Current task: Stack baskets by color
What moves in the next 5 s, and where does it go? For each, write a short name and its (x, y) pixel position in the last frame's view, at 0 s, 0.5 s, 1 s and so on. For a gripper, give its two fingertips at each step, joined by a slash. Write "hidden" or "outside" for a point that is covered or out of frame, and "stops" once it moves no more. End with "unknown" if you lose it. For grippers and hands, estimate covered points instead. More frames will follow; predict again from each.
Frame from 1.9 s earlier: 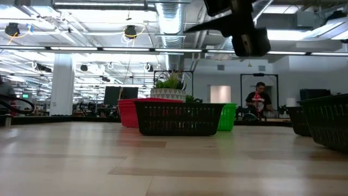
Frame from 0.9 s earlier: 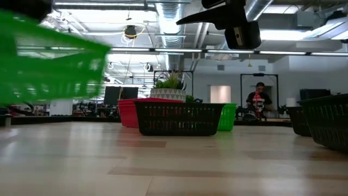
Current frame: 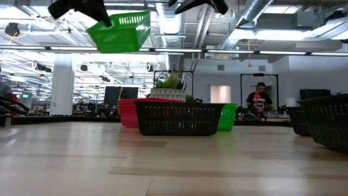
green plastic basket: (121, 33) (133, 23) (141, 18) (152, 22) (167, 23) (188, 40) (202, 68) (213, 93) (215, 105) (215, 113) (215, 113)
robot's left gripper: (110, 25)/(110, 25) (125, 11)/(125, 11) (128, 11)/(128, 11) (138, 14)/(138, 14) (149, 5)/(150, 4) outside outside outside outside outside outside
robot's right gripper: (169, 6)/(176, 14) (166, 1)/(172, 7) (162, 0)/(174, 12) (167, 12)/(178, 21) (175, 21)/(176, 21) (201, 40)/(201, 40) (224, 75)/(224, 75) (229, 92)/(229, 93) (227, 92)/(233, 95) (238, 70)/(250, 78) (314, 82)/(324, 83)

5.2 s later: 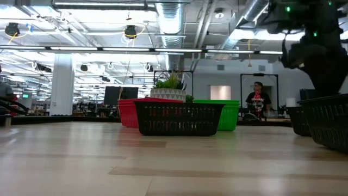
black plastic basket: (179, 118) (179, 118) (179, 118) (179, 118) (180, 118) (187, 119) (193, 119) stops
black plastic basket: (323, 121) (323, 121) (306, 113) (237, 71) (183, 63) (188, 84) (193, 104) (194, 114) stops
black plastic basket: (336, 122) (336, 122) (336, 122) (336, 122) (336, 122) (336, 122) (336, 122) (336, 122) (336, 122) (336, 123) (323, 103)
robot's right gripper: (324, 97)/(333, 97) (333, 118)/(341, 116) (319, 101)/(319, 101) (232, 48)/(232, 48) (181, 51)/(181, 52) (182, 72)/(182, 72) (184, 75)/(181, 76) (237, 41)/(240, 47) outside outside outside

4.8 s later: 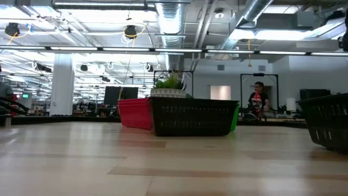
black plastic basket: (193, 119) (193, 119) (193, 119) (193, 119) (200, 119) (208, 120) stops
black plastic basket: (194, 114) (194, 114) (194, 114) (194, 114) (201, 115) (209, 115) stops
black plastic basket: (335, 123) (306, 73) (222, 56) (197, 65) (202, 80) (212, 93) (214, 98) (214, 98) (211, 98) (208, 101) (211, 107)
robot's right gripper: outside (341, 73)/(341, 73) (220, 53)/(220, 53) (188, 64)/(188, 64) (190, 76)/(190, 76) (200, 89)/(198, 89) (206, 81)/(195, 81) (195, 71)/(187, 73) (193, 93)/(189, 94) (188, 99)/(185, 99) (186, 69)/(183, 71)

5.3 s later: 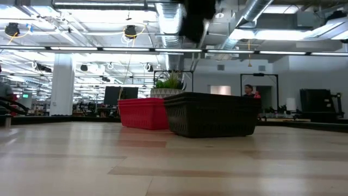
robot's left gripper: outside outside outside (82, 2)/outside (81, 14)/outside (80, 36)/(73, 18) (89, 51)/(78, 34) stops
robot's right gripper: (181, 36)/(179, 43) outside outside (269, 15)/(265, 23) (270, 31)/(266, 39) (269, 48)/(266, 54) (269, 62)/(266, 68) (270, 65)/(267, 70) stops

